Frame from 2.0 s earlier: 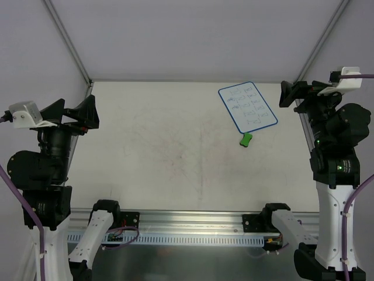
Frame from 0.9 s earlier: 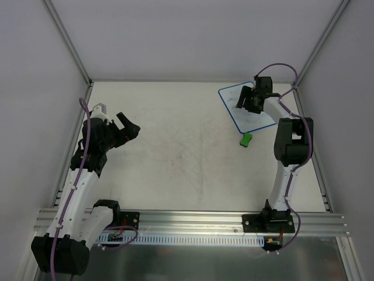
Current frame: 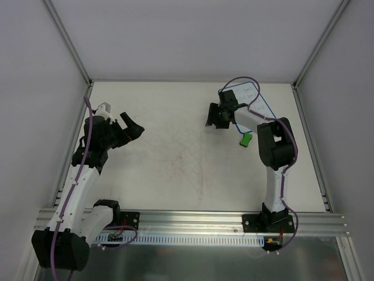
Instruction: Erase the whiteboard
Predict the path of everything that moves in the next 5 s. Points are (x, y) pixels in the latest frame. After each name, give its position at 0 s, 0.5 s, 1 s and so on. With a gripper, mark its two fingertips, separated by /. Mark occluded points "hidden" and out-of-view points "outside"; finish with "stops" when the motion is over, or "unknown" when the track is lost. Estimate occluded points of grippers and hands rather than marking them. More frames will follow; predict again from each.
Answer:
blue-framed whiteboard: (248, 107) (249, 106) (250, 106) (247, 107) (241, 111) (227, 127) (215, 143) (212, 146) stops
green and black bone-shaped eraser: (246, 139) (246, 139) (246, 139) (246, 140) (245, 141) (240, 155) (236, 167) stops
robot's left gripper: (127, 135)/(143, 128) (127, 137)/(142, 131) (127, 138)/(143, 131) (127, 138)/(143, 131) (128, 138)/(144, 131) (128, 139)/(144, 131) (137, 145)/(153, 139) (158, 152)/(175, 148) (169, 155)/(186, 154) (175, 158)/(191, 159) (174, 157)/(190, 158)
robot's right gripper: (207, 125)/(217, 127) (229, 122)/(240, 123) (230, 121)/(240, 122) (232, 118)/(242, 120) (223, 120)/(233, 122) (178, 150)/(187, 149) (198, 150)/(210, 148) (235, 164)/(246, 168) (233, 162)/(242, 166) (234, 166)/(241, 170) (235, 158)/(238, 158)

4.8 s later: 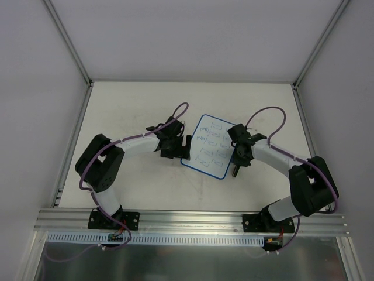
green and black bone-shaped eraser: (236, 169) (236, 166) (236, 166) (243, 168) (244, 170) (244, 169) (232, 160) (213, 157) (209, 158) (226, 160) (215, 158)
robot's left gripper: (174, 157)/(190, 158) (173, 156)/(189, 158) (173, 156)/(189, 158) (173, 156)/(189, 158) (173, 156)/(188, 158) (173, 156)/(187, 158) (176, 153)/(185, 154) (177, 153)/(186, 154) (183, 154)/(184, 154) stops
robot's right gripper: (237, 163)/(240, 164) (231, 157)/(241, 159) (234, 158)/(246, 161) (244, 160)/(257, 164) (241, 164)/(252, 169) (242, 167)/(247, 169) (233, 157)/(238, 158) (209, 155)/(214, 155) (205, 157)/(209, 156) (228, 159)/(233, 159) (209, 157)/(213, 157)

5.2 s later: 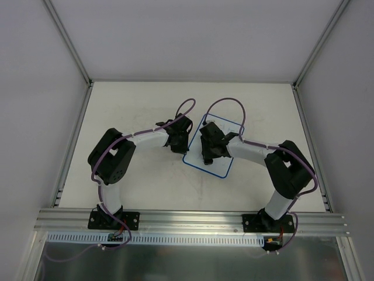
green and black bone-shaped eraser: (207, 157) (228, 159) (211, 157) (203, 158) (210, 162) (210, 159) (219, 157) (227, 161) (215, 167) (205, 160) (209, 155)
robot's right gripper: (205, 156)/(209, 156) (225, 157)/(230, 157) (201, 155)/(206, 154) (200, 156)/(204, 155) (220, 162)/(225, 162) (207, 157)/(211, 157) (219, 157)/(224, 158) (225, 159)/(229, 161) (214, 167)/(219, 167) (199, 158)/(204, 157) (207, 152)/(212, 152)

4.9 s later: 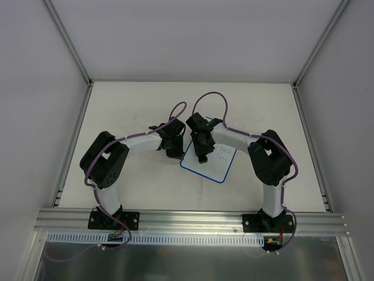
blue-framed whiteboard: (212, 149) (212, 149) (212, 149) (213, 149) (213, 150) (213, 150) (213, 150) (209, 155) (207, 157) (208, 155) (209, 155)
green and black bone-shaped eraser: (202, 156) (226, 152) (206, 154) (220, 155) (219, 156) (206, 156) (216, 159) (222, 166) (211, 161) (197, 152) (221, 146)
robot's right gripper: (200, 155)/(205, 154) (228, 151)/(233, 152) (201, 153)/(205, 152) (215, 153)/(220, 153) (222, 156)/(227, 156) (192, 156)/(197, 155) (224, 158)/(229, 159) (217, 167)/(221, 167) (204, 153)/(209, 152) (196, 150)/(200, 149) (228, 144)/(233, 145)

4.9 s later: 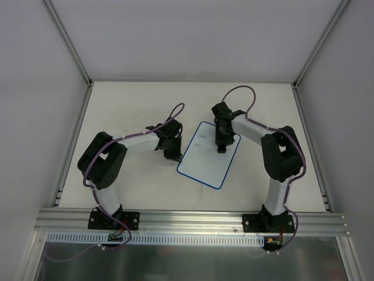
blue-framed whiteboard: (209, 155) (209, 155) (209, 155) (209, 155) (209, 155) (209, 155) (209, 154) (207, 153) (204, 148) (205, 149) (203, 157)
green and black bone-shaped eraser: (221, 146) (220, 144) (202, 149) (227, 145) (221, 147) (203, 148) (231, 139) (225, 136) (201, 131) (218, 128) (225, 136)
robot's right gripper: (220, 145)/(224, 145) (218, 143)/(223, 143) (196, 148)/(200, 148) (228, 144)/(232, 145) (218, 146)/(223, 147) (195, 148)/(200, 148) (235, 139)/(239, 140) (224, 134)/(229, 135) (190, 132)/(195, 131) (210, 128)/(215, 128) (223, 135)/(228, 136)

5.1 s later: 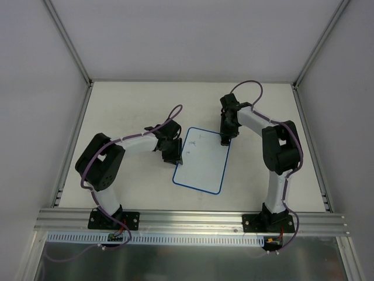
green and black bone-shaped eraser: (226, 139) (207, 149) (192, 153) (192, 154) (199, 153) (213, 150) (210, 154) stops
robot's left gripper: (176, 163)/(181, 163) (178, 164)/(178, 164) (177, 164)/(178, 164) (177, 164)/(177, 164) (178, 164)/(178, 164) (179, 163)/(179, 163) (177, 163)/(178, 163) (173, 151)/(189, 151) (194, 147)/(210, 149) (199, 151)/(213, 154) (201, 154)/(212, 156)
robot's right gripper: (223, 138)/(228, 139) (205, 148)/(209, 147) (189, 154)/(193, 152) (189, 155)/(193, 153) (207, 146)/(211, 146) (226, 145)/(230, 146) (204, 154)/(209, 155) (219, 153)/(230, 156) (226, 159)/(233, 162) (225, 159)/(230, 161) (227, 160)/(228, 160)

